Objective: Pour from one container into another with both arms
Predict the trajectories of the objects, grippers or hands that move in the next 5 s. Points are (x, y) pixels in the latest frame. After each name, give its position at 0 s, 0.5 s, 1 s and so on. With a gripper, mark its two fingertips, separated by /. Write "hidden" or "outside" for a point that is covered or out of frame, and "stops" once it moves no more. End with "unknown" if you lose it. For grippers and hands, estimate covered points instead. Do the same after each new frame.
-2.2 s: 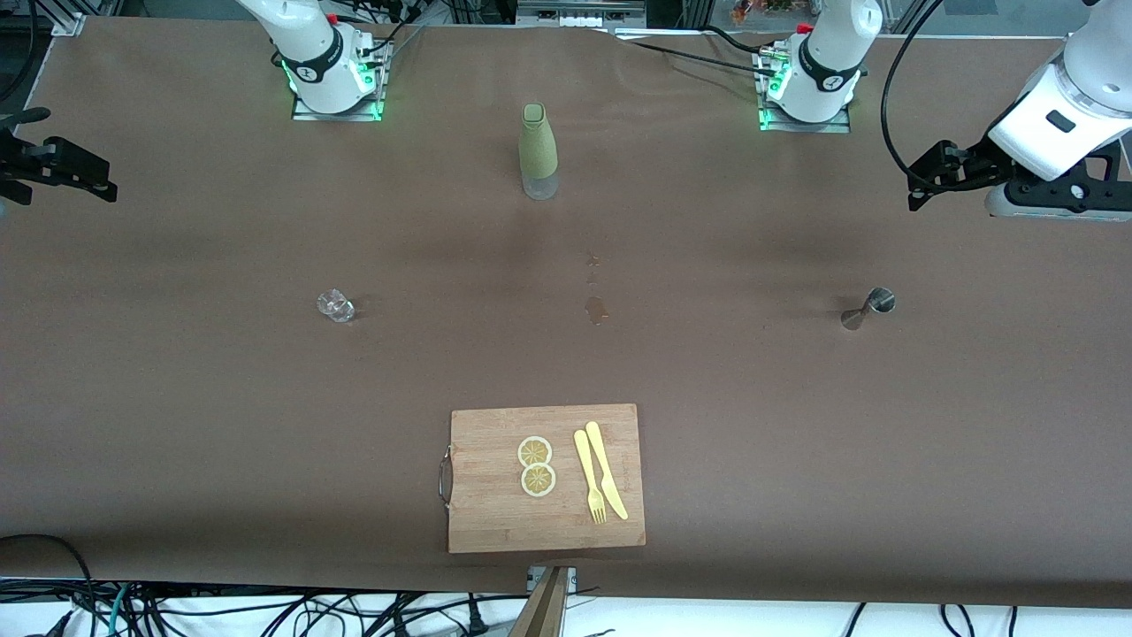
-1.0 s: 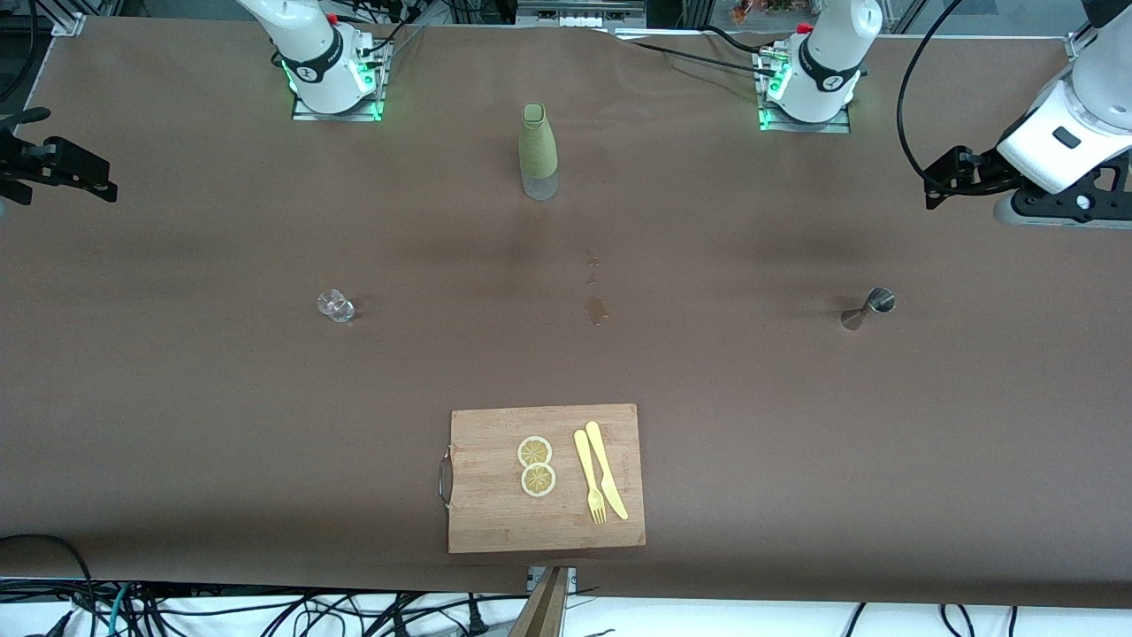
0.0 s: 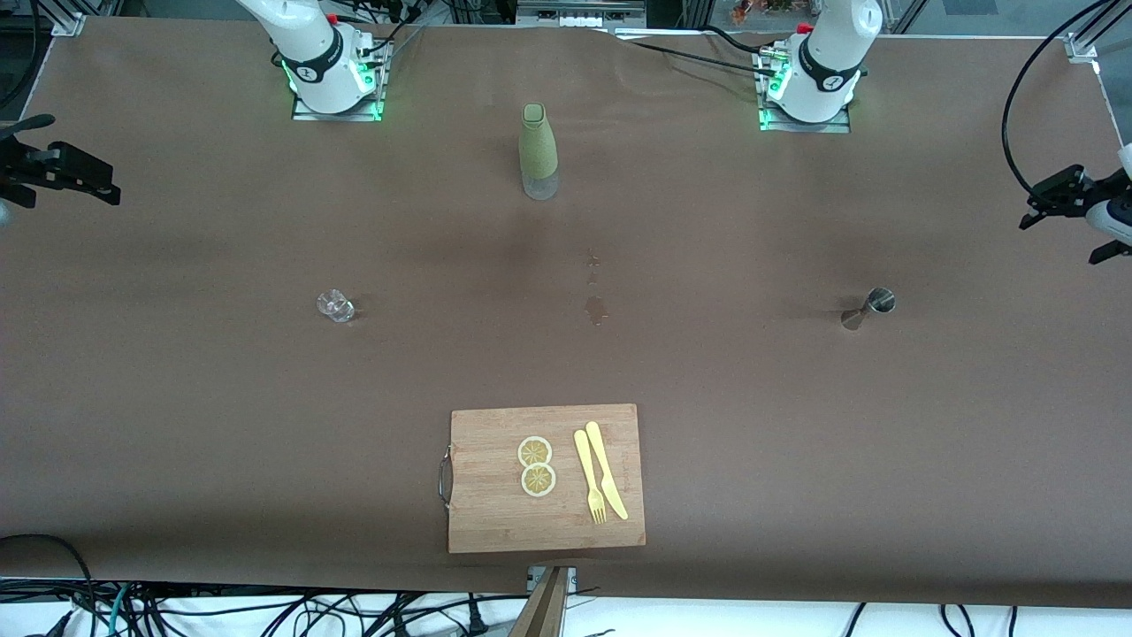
robot's left gripper: (1025, 225)/(1090, 256) (989, 253)/(1033, 294) (965, 268)/(993, 314) (945, 271)/(967, 315) (915, 271)/(929, 314) (899, 284)/(904, 327) (875, 287)/(874, 329) (867, 298)/(867, 326) stops
robot's right gripper: (36, 201)/(114, 199) (102, 231)/(175, 223) (147, 235)/(214, 223) (176, 249)/(234, 226) (187, 286)/(224, 246) (228, 299)/(247, 250) (285, 297)/(290, 247) (276, 289)/(278, 241) (296, 296)/(301, 252) (298, 310)/(309, 267) (301, 321)/(315, 278)

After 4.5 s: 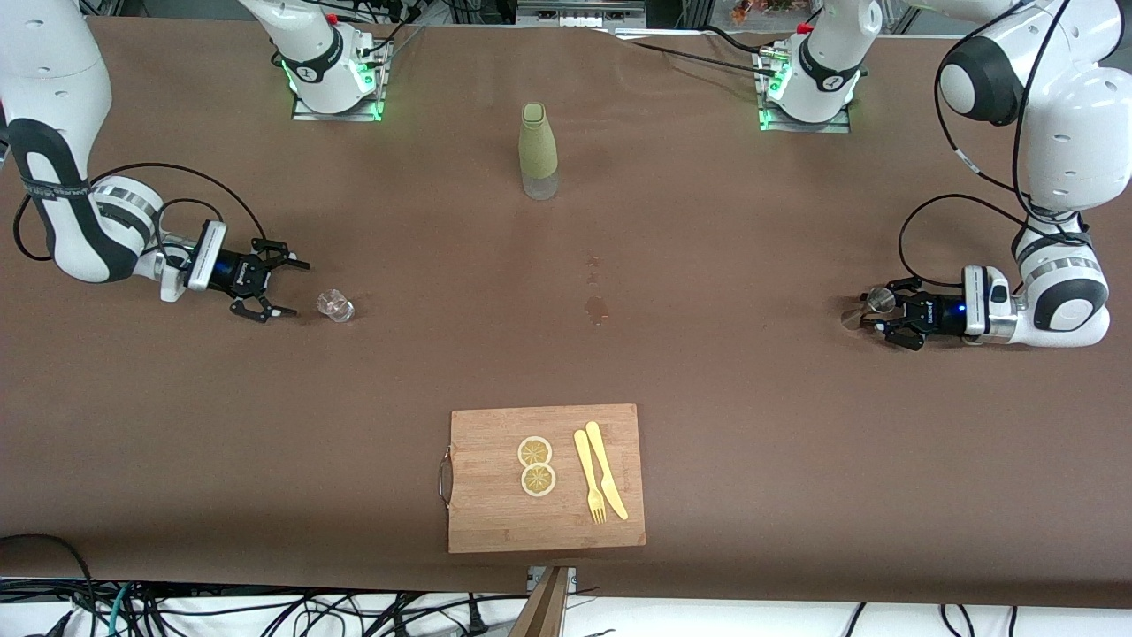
small clear glass: (336, 306) (336, 306) (336, 306) (336, 306) (336, 306) (336, 306) (336, 306) (336, 307) (336, 313) (343, 323) (361, 338)
metal jigger: (868, 310) (868, 309) (868, 308) (868, 306) (867, 307) (838, 318) (736, 344) (625, 352) (553, 339) (517, 327) (514, 325)
robot's left gripper: (860, 299)/(860, 323) (860, 299)/(860, 321) (858, 303)/(858, 317) (858, 304)/(858, 314) (863, 301)/(862, 311) (835, 316)/(834, 326) (723, 348)/(722, 360) (611, 350)/(611, 361) (544, 339)/(545, 350) (517, 324)/(519, 335) (521, 333)/(523, 344)
robot's right gripper: (297, 311)/(309, 269) (302, 321)/(316, 278) (312, 328)/(326, 284) (329, 329)/(342, 286) (340, 336)/(353, 293) (348, 334)/(360, 291) (356, 329)/(365, 298) (362, 323)/(366, 309) (361, 325)/(363, 316) (371, 332)/(373, 323) (387, 344)/(388, 338)

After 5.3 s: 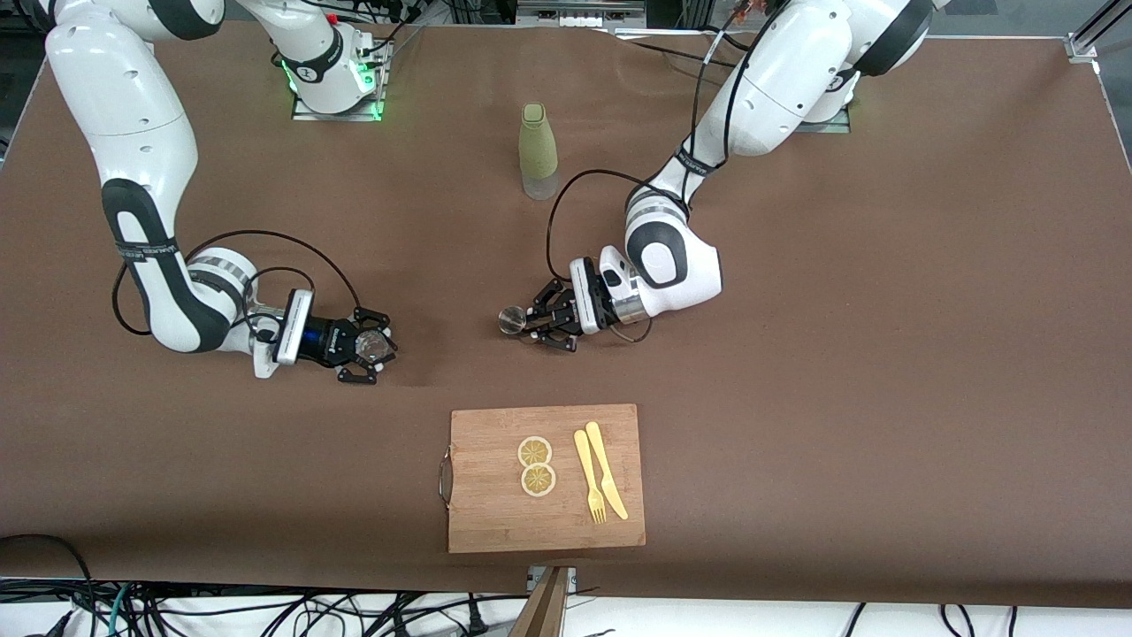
small clear glass: (371, 347) (394, 364) (418, 372) (442, 367) (458, 360) (466, 352) (475, 344) stops
robot's right gripper: (403, 356)/(404, 350) (422, 378)/(424, 371) (449, 389)/(451, 382) (471, 380)/(473, 373) (484, 374)/(486, 367) (497, 364)/(498, 357) (506, 355)/(507, 348) (505, 346)/(506, 339) stops

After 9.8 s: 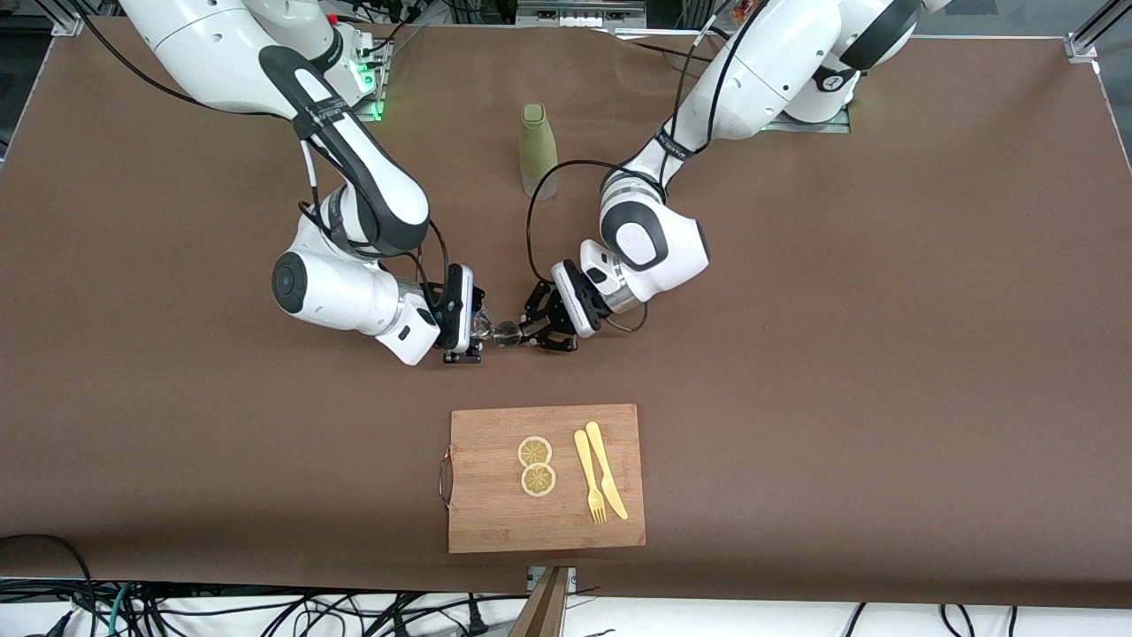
small clear glass: (479, 327) (483, 326) (484, 326) (486, 324) (486, 324) (481, 326) (476, 329) (457, 331) (426, 317) (395, 302) (373, 292)
metal jigger: (508, 334) (502, 329) (502, 329) (502, 329) (502, 329) (504, 333) (519, 343) (585, 362) (686, 341) (790, 314) (862, 296)
robot's left gripper: (513, 333)/(518, 343) (509, 328)/(514, 338) (509, 328)/(514, 338) (509, 327)/(513, 337) (509, 327)/(513, 337) (511, 331)/(516, 341) (525, 341)/(530, 351) (580, 362)/(586, 373) (682, 349)/(685, 360) (809, 302)/(810, 312) (852, 296)/(852, 306)
robot's right gripper: (490, 336)/(490, 329) (491, 336)/(491, 329) (489, 336)/(490, 329) (489, 335)/(490, 328) (490, 334)/(490, 327) (491, 335)/(492, 327) (498, 339)/(499, 332) (484, 340)/(484, 333) (447, 322)/(447, 315) (411, 298)/(410, 291) (401, 294)/(401, 288)

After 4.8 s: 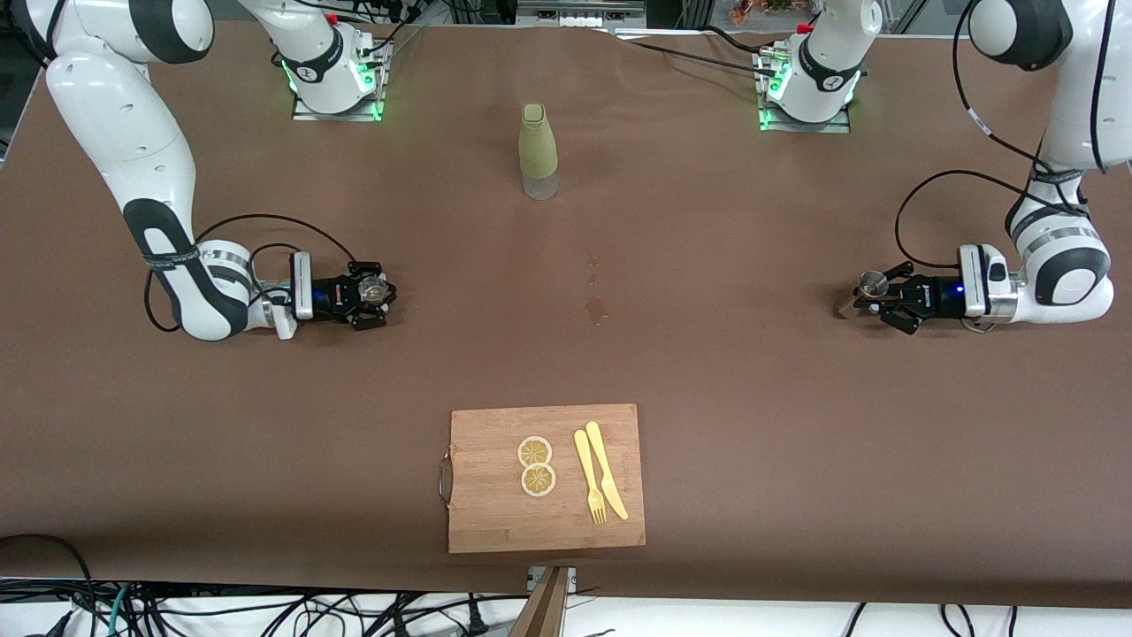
robot's left gripper: (853, 295)/(853, 305) (852, 299)/(852, 309) (868, 288)/(870, 319) (960, 292)/(969, 336) (1108, 249)/(1130, 303) outside (1113, 167)/outside (1046, 162)/(1119, 166) (994, 159)/(1066, 151) (994, 164)/(1069, 161) (1018, 166)/(1097, 165)
robot's right gripper: (403, 294)/(402, 288) (401, 297)/(400, 288) (397, 314)/(395, 278) (388, 320)/(387, 277) (370, 323)/(369, 279) (340, 323)/(338, 276) (285, 318)/(285, 263) (273, 309)/(282, 250) (247, 279)/(287, 234) (196, 254)/(258, 232) (90, 251)/(162, 234)

